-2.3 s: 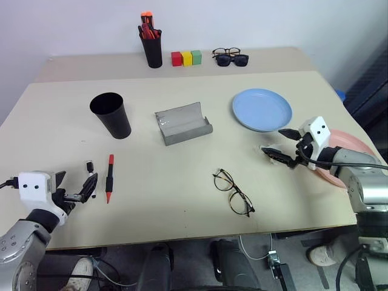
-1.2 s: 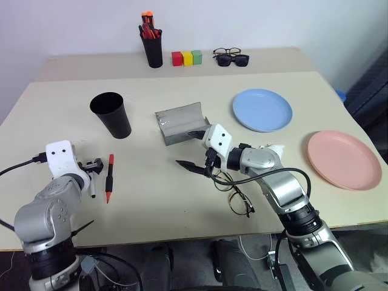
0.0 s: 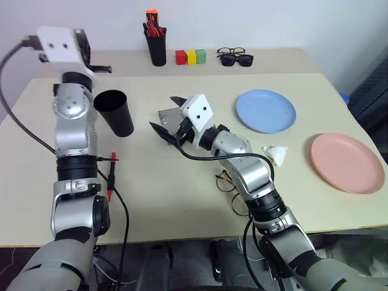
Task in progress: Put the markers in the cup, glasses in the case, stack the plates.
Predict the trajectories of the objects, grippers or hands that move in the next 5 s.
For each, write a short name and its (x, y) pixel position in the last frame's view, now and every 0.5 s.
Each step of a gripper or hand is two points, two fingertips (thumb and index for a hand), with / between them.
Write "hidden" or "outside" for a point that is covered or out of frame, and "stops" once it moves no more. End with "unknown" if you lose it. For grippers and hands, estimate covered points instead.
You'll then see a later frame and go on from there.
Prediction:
red and black marker: (110, 178) (110, 178) (110, 178) (110, 178) (108, 178) (107, 178) (107, 178) (109, 178) (84, 155) (86, 74) (98, 75)
left gripper: (78, 32)/(82, 30) (80, 50)/(100, 49) (60, 97)/(95, 97) (79, 148)/(105, 146) (82, 145)/(92, 144) (54, 113)/(73, 111) (71, 130)/(93, 129) (102, 164)/(116, 163) (77, 135)/(83, 135) (80, 61)/(85, 60) (93, 64)/(98, 63)
right gripper: (149, 122)/(170, 98) (152, 121)/(174, 98) (157, 123)/(177, 99) (156, 130)/(174, 104) (154, 134)/(172, 107) (153, 134)/(171, 107) (151, 137)/(169, 109) (150, 140)/(167, 112) (150, 140)/(168, 112) (146, 134)/(165, 106) (151, 124)/(172, 99)
human hand: outside outside outside outside outside (383, 121)/(375, 128) (375, 118)/(367, 124) (363, 112)/(356, 117) outside outside outside

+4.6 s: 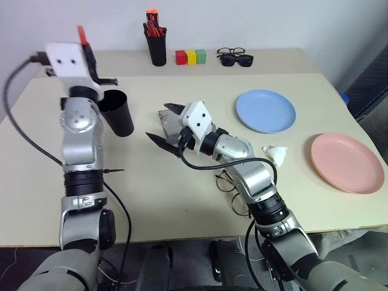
red and black marker: (88, 56) (101, 79) (106, 91) (112, 103) (115, 108) stops
grey glasses case: (184, 124) (184, 124) (184, 124) (184, 124) (182, 124) (184, 147) (180, 151) stops
round tortoiseshell glasses: (234, 193) (234, 193) (234, 193) (234, 193) (234, 193) (234, 193) (234, 193) (214, 165) (195, 137) (184, 140) (184, 148)
left gripper: (82, 44)/(88, 43) (96, 69)/(101, 68) (130, 93)/(140, 99) (165, 117)/(178, 131) (182, 137)/(186, 141) (176, 158)/(181, 165) (171, 159)/(174, 173) (165, 167)/(170, 179) (158, 174)/(165, 185) (162, 162)/(168, 170) (170, 139)/(174, 144)
right gripper: (145, 132)/(164, 104) (153, 122)/(174, 98) (178, 131)/(197, 106) (204, 139)/(220, 114) (218, 142)/(234, 117) (230, 172)/(244, 150) (229, 195)/(243, 175) (210, 167)/(219, 155) (192, 139)/(195, 134) (186, 143)/(190, 135) (196, 157)/(203, 141)

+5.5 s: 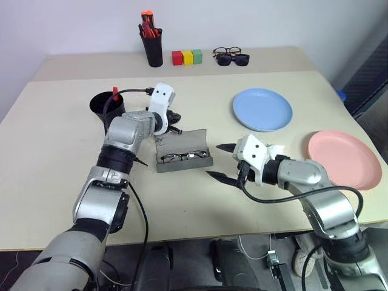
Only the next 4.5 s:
grey glasses case: (182, 151) (182, 154) (182, 160) (184, 162) stops
blue plate: (263, 110) (263, 110) (264, 109) (272, 107) (279, 105) (349, 127) (350, 161) stops
crumpled white tissue: (273, 153) (273, 153) (274, 153) (275, 154) (277, 154) (277, 155) (277, 155) hidden (339, 167) hidden
left gripper: (178, 115)/(181, 118) (179, 126)/(182, 130) (178, 140)/(181, 143) (179, 147)/(182, 150) (180, 154)/(182, 157) (200, 152)/(202, 156) (190, 155)/(193, 158) (177, 153)/(180, 156) (175, 139)/(178, 141) (102, 150)/(107, 152)
right gripper: (206, 171)/(215, 146) (207, 169)/(219, 146) (213, 160)/(223, 139) (239, 144)/(246, 130) (265, 129)/(268, 122) (333, 151)/(335, 145) (313, 161)/(317, 156) (279, 154)/(287, 149) (334, 161)/(340, 156) (246, 125)/(263, 111)

